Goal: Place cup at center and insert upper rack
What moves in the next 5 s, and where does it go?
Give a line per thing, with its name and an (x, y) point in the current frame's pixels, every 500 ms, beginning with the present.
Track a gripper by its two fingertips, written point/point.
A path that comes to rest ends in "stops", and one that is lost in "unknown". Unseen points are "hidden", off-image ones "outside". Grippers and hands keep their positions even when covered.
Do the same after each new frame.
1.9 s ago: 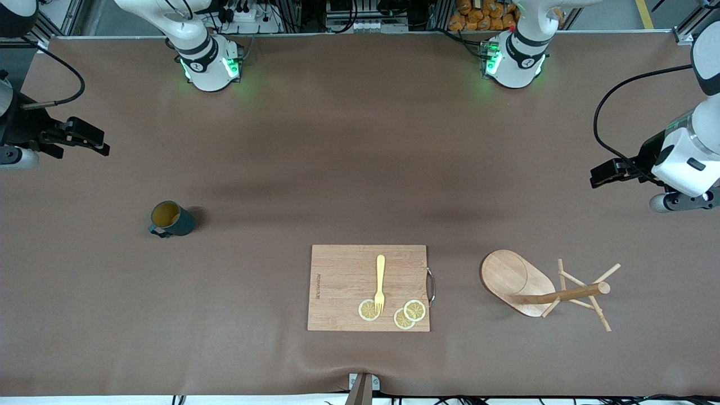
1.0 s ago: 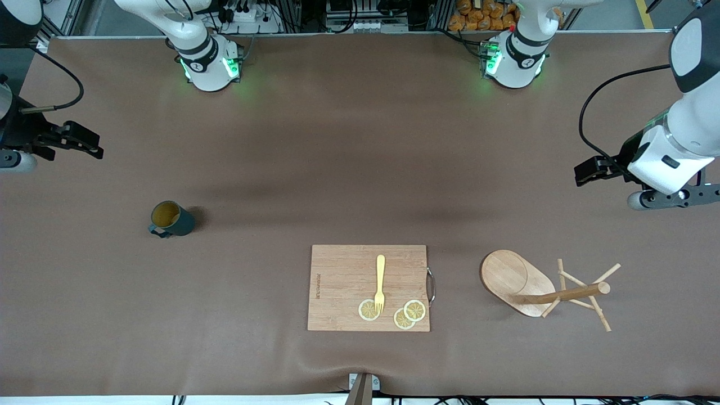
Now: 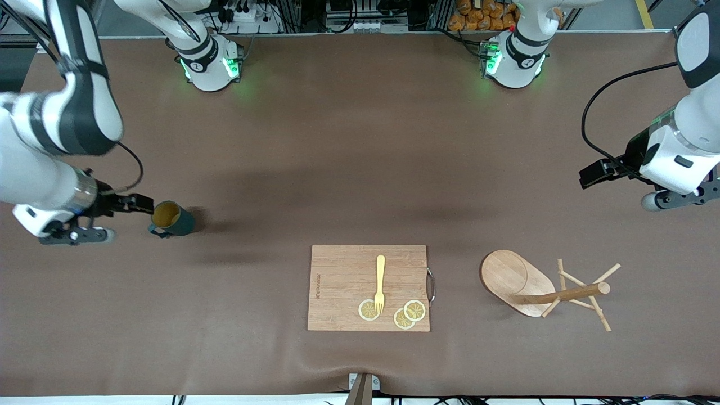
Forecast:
dark teal mug: (171, 219) (171, 219) (171, 219) (171, 219) (172, 220) (184, 221) (196, 223) hidden hidden hidden hidden
robot's left gripper: (583, 185)/(625, 176) (586, 185)/(629, 176) (582, 184)/(625, 176) (571, 181)/(615, 176) (578, 182)/(623, 178) (580, 182)/(624, 178) (599, 184)/(643, 178) (612, 184)/(656, 177) (624, 179)/(669, 174) stops
robot's right gripper: (114, 213)/(151, 210) (143, 222)/(176, 220) (159, 216)/(189, 214) (165, 213)/(194, 211) (179, 212)/(192, 211) (184, 212)/(186, 212) (199, 219)/(201, 219) (272, 195)/(273, 196) (331, 162)/(333, 162) (365, 143)/(366, 143) (380, 129)/(381, 129)

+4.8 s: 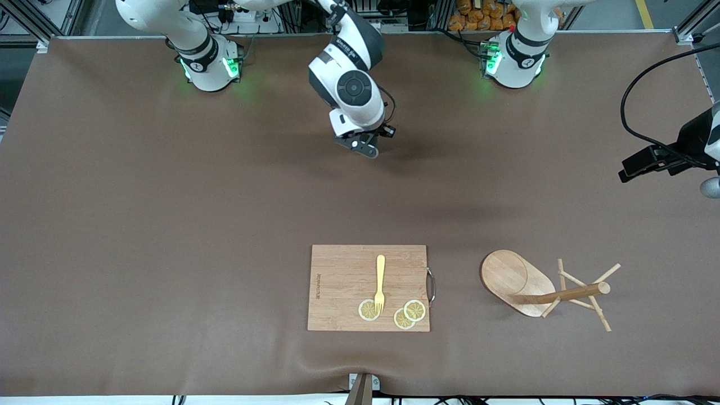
robot's left gripper: (622, 179)/(666, 172) (628, 180)/(671, 171) (630, 180)/(673, 171) (630, 180)/(673, 171) (623, 179)/(667, 171) (611, 174)/(654, 167) (582, 170)/(622, 157) (494, 164)/(523, 137) (417, 162)/(439, 131) (365, 151)/(381, 122) (352, 145)/(362, 117)
robot's right gripper: (375, 131)/(377, 132) (385, 132)/(387, 132) (386, 134)/(387, 134) (380, 132)/(391, 138) (379, 132)/(402, 145) (339, 150)/(369, 162) (237, 166)/(272, 175) (108, 195)/(148, 199) (64, 207)/(107, 210) (44, 204)/(86, 208) (49, 203)/(91, 204)

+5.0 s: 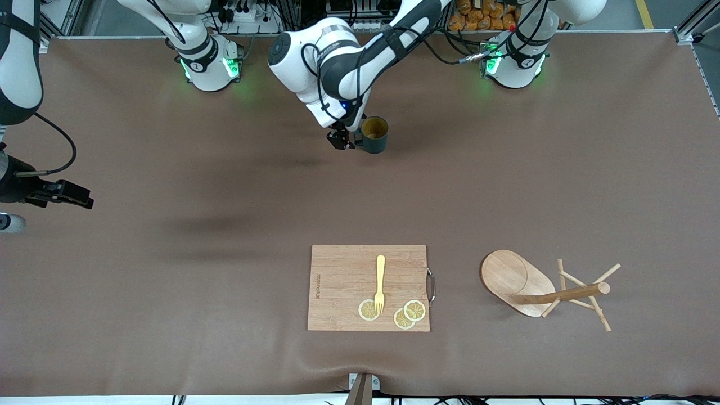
dark teal mug: (372, 135) (372, 135) (372, 135) (372, 135) (372, 135) (372, 135) (370, 135) (366, 137) (366, 150) (385, 176) (428, 200)
robot's left gripper: (352, 145)/(362, 117) (346, 145)/(352, 118) (345, 144)/(350, 118) (349, 147)/(353, 122) (351, 149)/(356, 124) (355, 143)/(357, 132) (354, 139)/(356, 133) (346, 140)/(347, 134) (340, 151)/(343, 145) (350, 171)/(353, 164) (400, 189)/(403, 180)
robot's right gripper: (48, 203)/(90, 204) (64, 197)/(103, 200) (74, 190)/(112, 194) (80, 190)/(118, 194) (77, 191)/(115, 195) (82, 191)/(120, 194) (81, 191)/(120, 195) (80, 191)/(119, 195) (81, 191)/(119, 195) (83, 191)/(121, 195) (91, 192)/(130, 194)

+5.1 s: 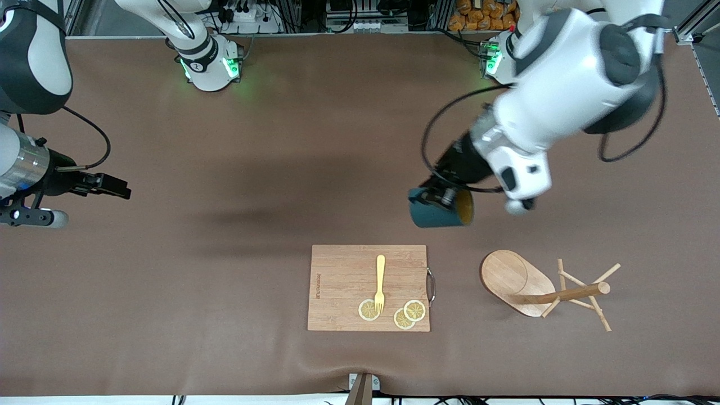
dark teal mug: (441, 207) (500, 242) (520, 259) (540, 258) (535, 260) (536, 258) (546, 258) (548, 260) (552, 261) (556, 261) (560, 261)
robot's left gripper: (418, 198)/(420, 190) (493, 230)/(493, 222) (518, 248)/(516, 240) (547, 246)/(544, 238) (548, 246)/(545, 239) (550, 243)/(547, 237) (563, 244)/(559, 238) (563, 246)/(559, 241) (567, 248)/(563, 242) (571, 248)/(567, 242) (577, 248)/(572, 243)
robot's right gripper: (89, 192)/(128, 194) (77, 191)/(116, 196) stops

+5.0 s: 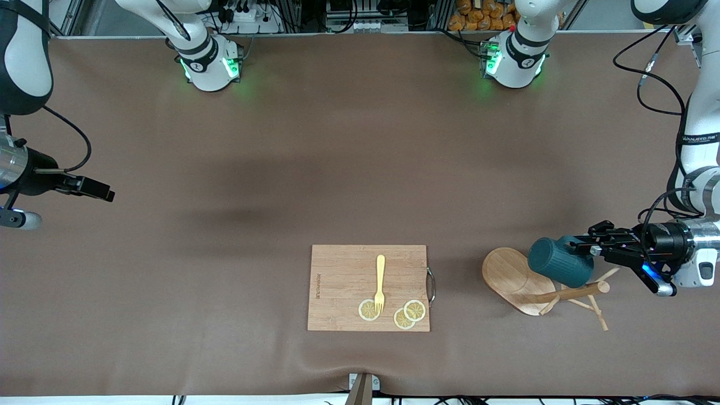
dark teal mug: (560, 261) (560, 263) (561, 269) stops
robot's left gripper: (577, 248)/(572, 243) (577, 249)/(572, 243) (580, 250)/(576, 244) (587, 252)/(578, 241) (603, 261)/(581, 234) (620, 250)/(602, 225) (606, 209)/(614, 191) (582, 164)/(618, 152) (579, 142)/(620, 129) (590, 140)/(631, 129) (579, 148)/(624, 141)

